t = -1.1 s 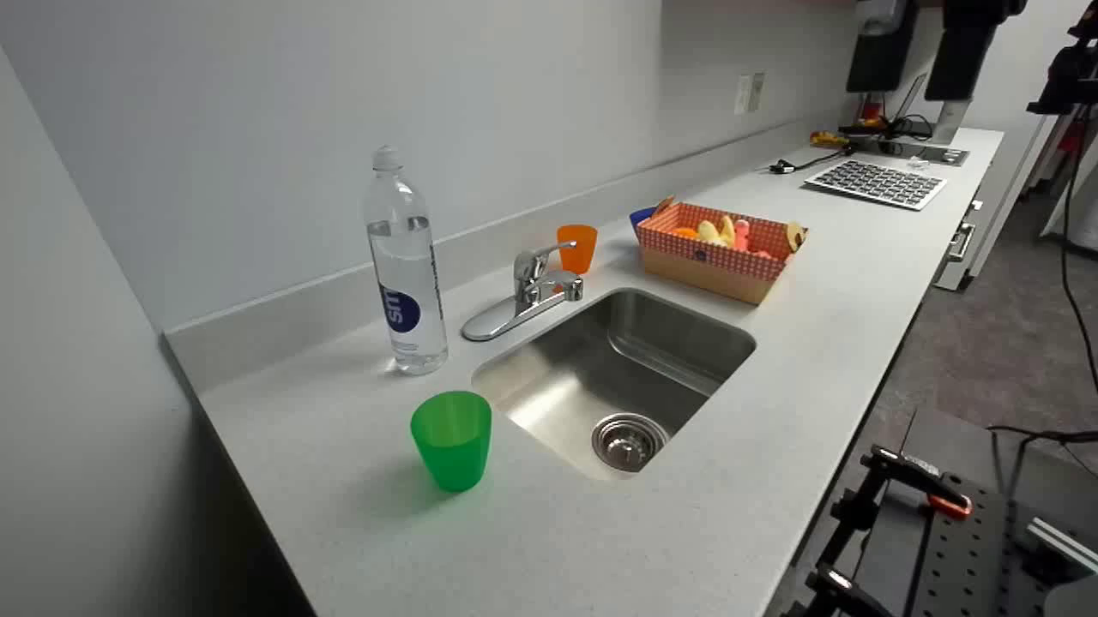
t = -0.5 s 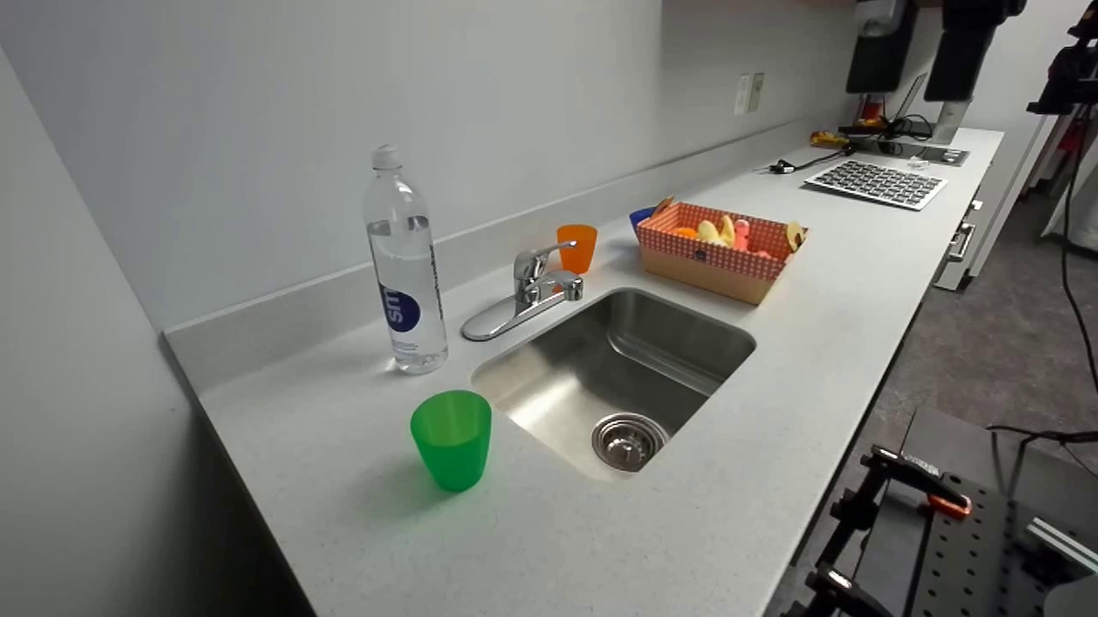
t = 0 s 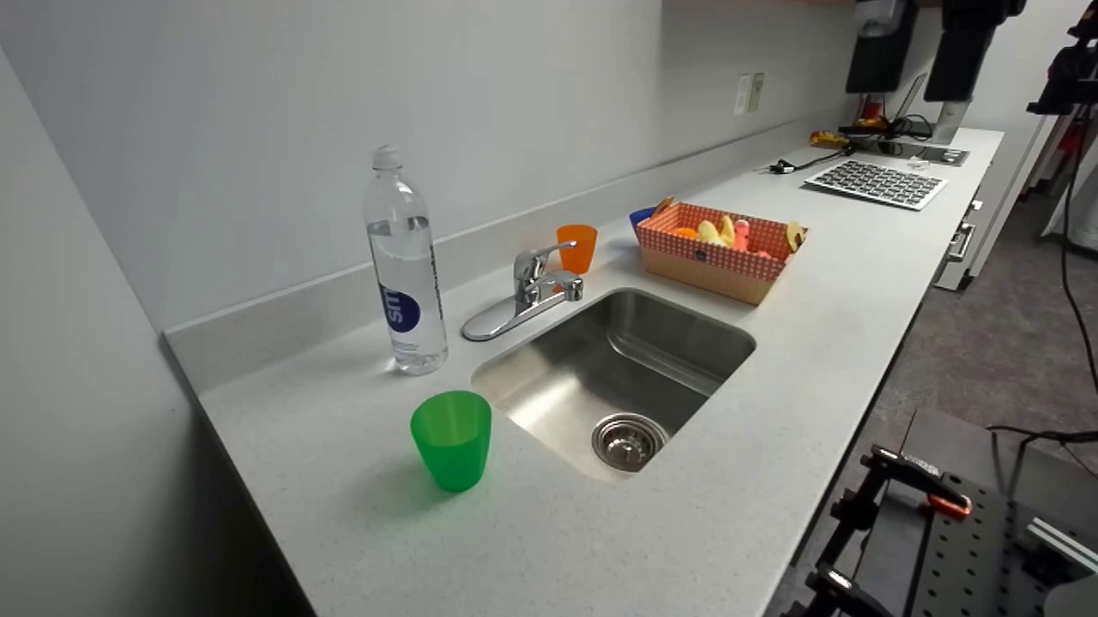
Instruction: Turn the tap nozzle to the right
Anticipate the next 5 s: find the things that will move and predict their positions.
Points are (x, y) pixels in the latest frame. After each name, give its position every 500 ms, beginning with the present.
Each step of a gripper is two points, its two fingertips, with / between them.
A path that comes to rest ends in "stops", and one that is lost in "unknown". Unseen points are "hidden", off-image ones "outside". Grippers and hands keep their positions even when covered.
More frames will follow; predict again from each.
gripper: (944, 100)/(873, 96) (940, 103)/(869, 100) (864, 139)/(788, 143) (746, 195)/(670, 204) (669, 210)/(598, 225) (646, 209)/(576, 223) (633, 213)/(563, 226) (571, 243)/(500, 255) (546, 273)/(481, 290) (530, 282)/(497, 291) (534, 281)/(533, 281)

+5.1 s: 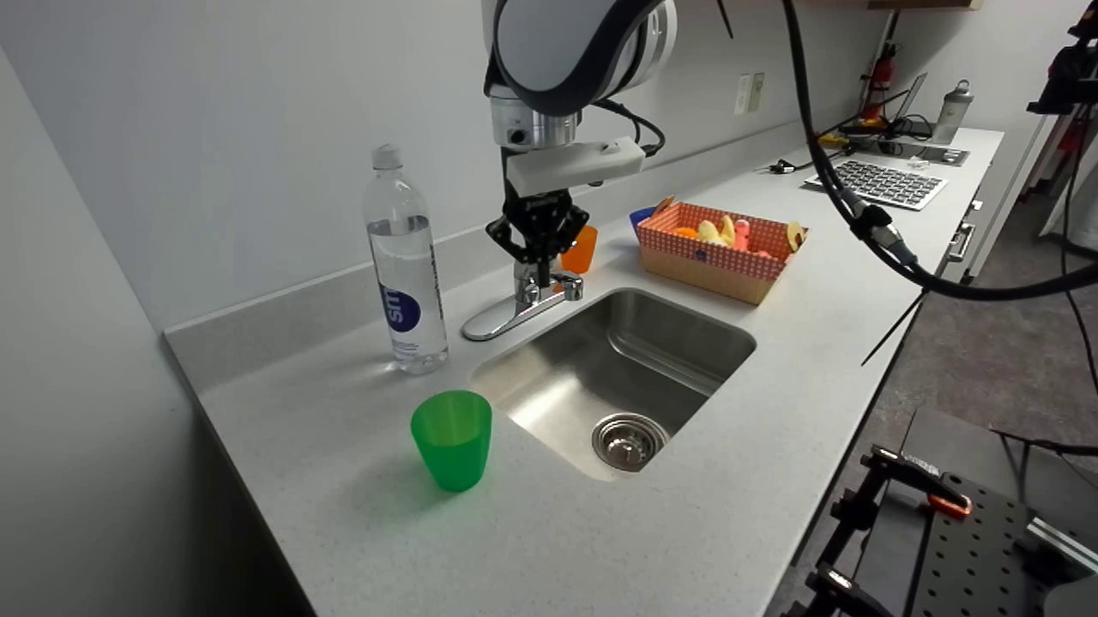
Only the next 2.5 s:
chrome tap nozzle: (559, 284) (577, 277) (592, 266) (594, 256) stops
gripper: (542, 283)/(542, 283) (566, 280)/(565, 280) (608, 264)/(608, 264) (640, 251)/(640, 252) (657, 242)/(656, 242) (623, 191)/(622, 191)

